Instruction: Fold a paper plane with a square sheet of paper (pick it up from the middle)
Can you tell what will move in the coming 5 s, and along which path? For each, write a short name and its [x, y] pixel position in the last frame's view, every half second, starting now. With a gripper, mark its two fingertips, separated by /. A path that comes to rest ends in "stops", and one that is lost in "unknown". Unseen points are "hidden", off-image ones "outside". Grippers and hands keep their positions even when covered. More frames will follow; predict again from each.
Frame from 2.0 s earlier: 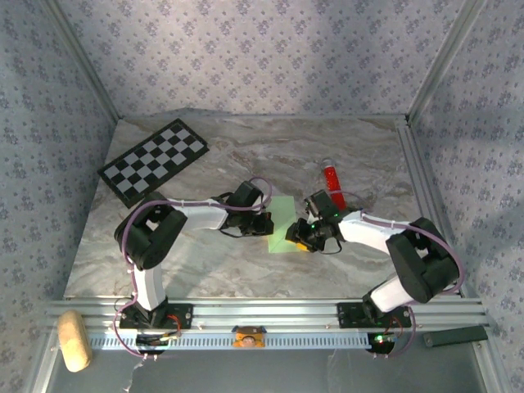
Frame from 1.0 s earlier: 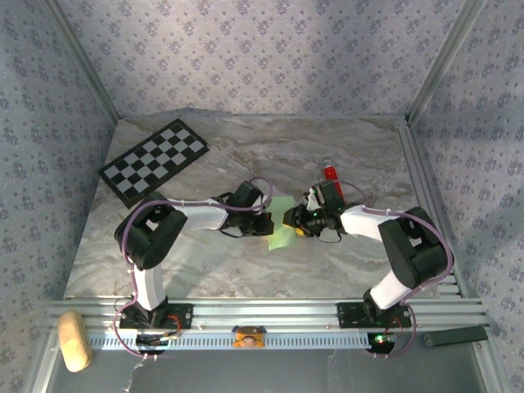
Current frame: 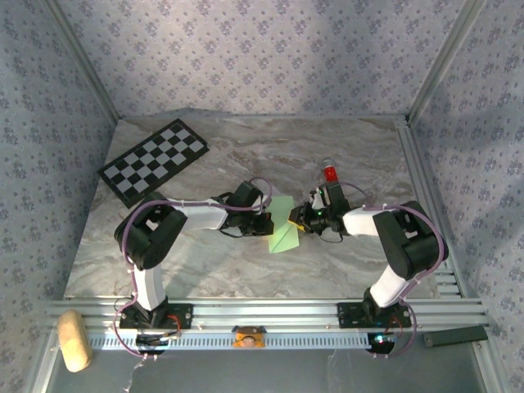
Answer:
light green paper sheet: [282, 223] [282, 223] [285, 220] [292, 217] [299, 214] [303, 211] [305, 212] [300, 215] [283, 219] [266, 223] [260, 224]
robot's left gripper: [272, 232]/[272, 232] [272, 232]/[273, 232] [257, 223]/[263, 223] [246, 215]/[253, 214] [238, 219]/[244, 218] [232, 221]/[239, 219] [217, 216]/[228, 213] [194, 213]/[207, 205] [181, 218]/[192, 208] [184, 224]/[195, 213] [197, 225]/[207, 215]
robot's right gripper: [288, 219]/[292, 223] [291, 221]/[292, 222] [294, 215]/[294, 215] [297, 215]/[297, 215] [306, 208]/[306, 208] [308, 211]/[308, 211] [305, 201]/[305, 201] [302, 203]/[302, 203] [277, 212]/[277, 212] [243, 219]/[250, 217] [269, 210]/[278, 212]

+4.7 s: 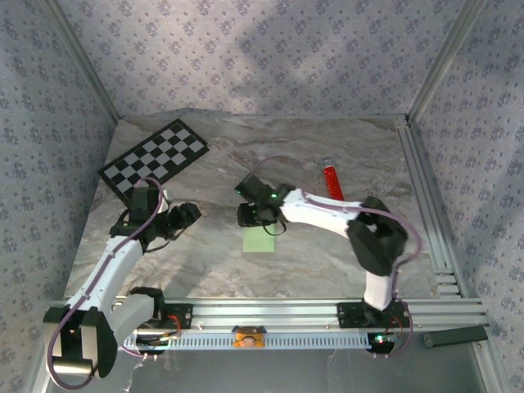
robot's left gripper: [189, 224]/[200, 214] [211, 228]/[222, 220] [228, 226]/[237, 218] [236, 225]/[245, 218] [244, 229]/[252, 224] [245, 229]/[252, 224] [246, 229]/[252, 224] [247, 228]/[252, 224] [249, 224]/[254, 219] [249, 222]/[254, 217] [249, 220]/[252, 218]
robot's right gripper: [244, 219]/[255, 218] [283, 218]/[288, 220] [270, 223]/[271, 223] stops

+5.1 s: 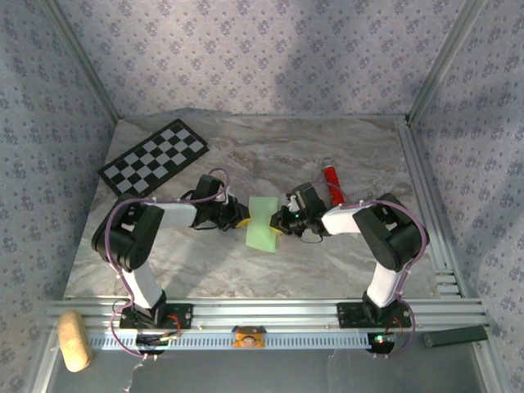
robot's left gripper: [250, 220]/[252, 218] [247, 221]/[247, 221] [245, 220]/[245, 220] [245, 220]/[245, 220] [245, 220]/[245, 220] [245, 220]/[245, 220] [232, 217]/[242, 209] [243, 204]/[248, 200] [252, 213]/[254, 212] stops
robot's right gripper: [270, 226]/[271, 226] [268, 222]/[277, 224] [257, 239]/[267, 232] [240, 257]/[248, 244] [245, 247]/[250, 241] [247, 243]/[247, 242] [250, 242]/[250, 242] [248, 238]/[249, 238] [247, 243]/[247, 243] [255, 239]/[255, 239] [260, 238]/[260, 238]

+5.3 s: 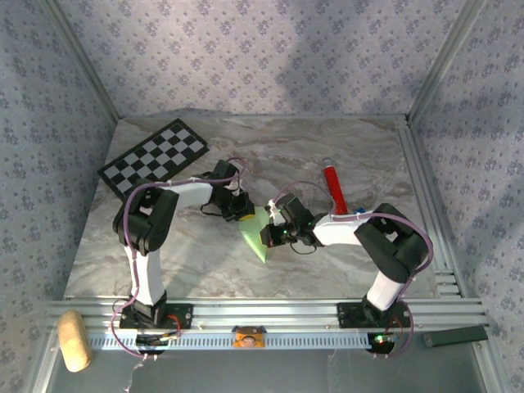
robot's left gripper: [252, 217]/[254, 216] [252, 217]/[254, 216] [252, 217]/[254, 216] [252, 217]/[254, 216] [252, 217]/[254, 216] [252, 217]/[254, 216] [252, 217]/[254, 216] [252, 217]/[254, 216] [252, 217]/[254, 216] [253, 216]/[255, 215] [246, 201]/[251, 199]

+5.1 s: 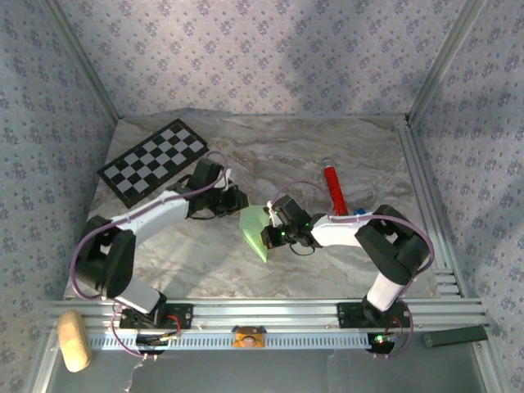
robot's left gripper: [247, 206]/[249, 205] [253, 230]/[253, 230] [253, 234]/[253, 234] [252, 239]/[252, 239] stops
robot's right gripper: [263, 238]/[264, 238] [264, 238]/[264, 238] [264, 238]/[264, 238] [264, 238]/[264, 238] [263, 237]/[268, 236] [257, 242]/[258, 242] [251, 251]/[252, 251] [256, 254]/[256, 254] [254, 253]/[255, 253] [253, 250]/[255, 250] [257, 257]/[259, 257]

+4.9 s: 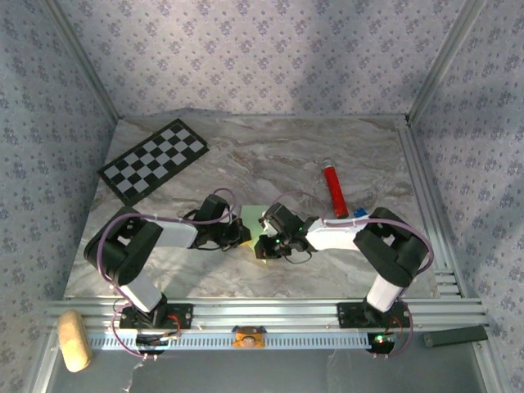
robot's left gripper: [251, 239]/[251, 239] [252, 239]/[252, 239] [252, 239]/[252, 239] [252, 239]/[252, 239] [250, 239]/[250, 239] [249, 238]/[249, 238] [247, 236]/[249, 235] [252, 241]/[253, 241] [248, 239]/[248, 239] [237, 231]/[238, 231] [228, 228]/[230, 227]
robot's right gripper: [257, 255]/[258, 255] [263, 264]/[264, 264] [253, 251]/[255, 251] [266, 265]/[268, 265] [259, 244]/[261, 244] [253, 249]/[256, 249] [258, 251]/[259, 252] stops

